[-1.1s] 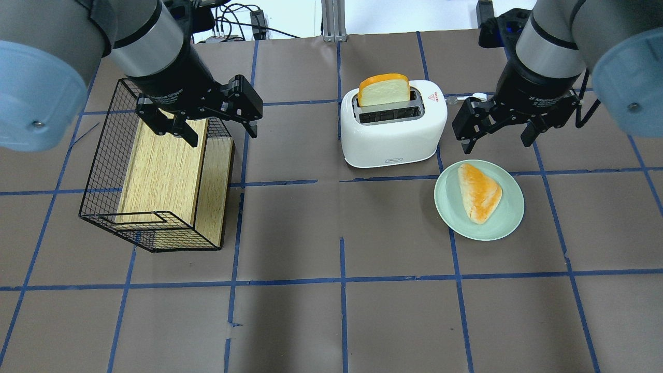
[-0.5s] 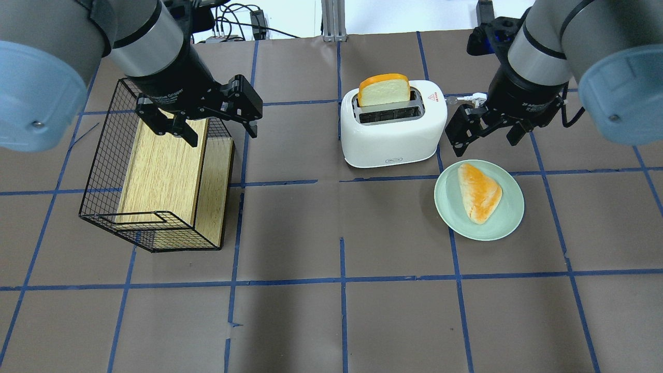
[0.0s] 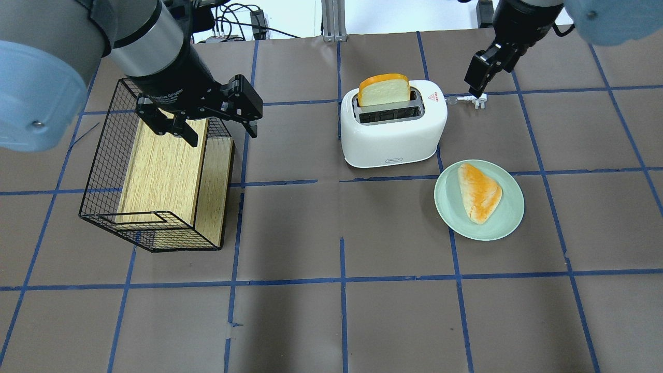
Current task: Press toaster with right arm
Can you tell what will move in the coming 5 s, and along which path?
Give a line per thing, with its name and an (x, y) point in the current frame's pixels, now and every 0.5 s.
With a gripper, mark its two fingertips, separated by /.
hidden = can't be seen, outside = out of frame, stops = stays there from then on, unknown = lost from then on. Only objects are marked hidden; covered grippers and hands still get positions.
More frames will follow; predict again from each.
robot's right gripper: (474, 95)/(505, 72) (472, 83)/(474, 74) (467, 94)/(467, 94) (463, 101)/(463, 100) (458, 98)/(458, 98) (454, 100)/(454, 100) (454, 103)/(454, 103) (453, 107)/(453, 107) (452, 112)/(452, 112) (453, 115)/(453, 115) (453, 106)/(453, 106)

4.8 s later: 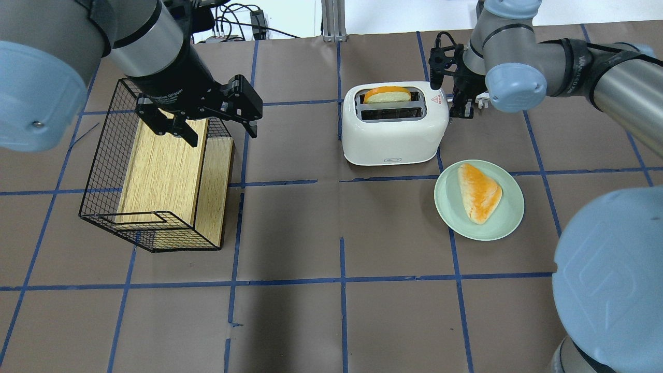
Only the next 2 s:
robot's right gripper: (453, 115)/(453, 114) (449, 90)/(452, 79) (452, 93)/(487, 72) (457, 103)/(506, 91) (451, 109)/(502, 99)

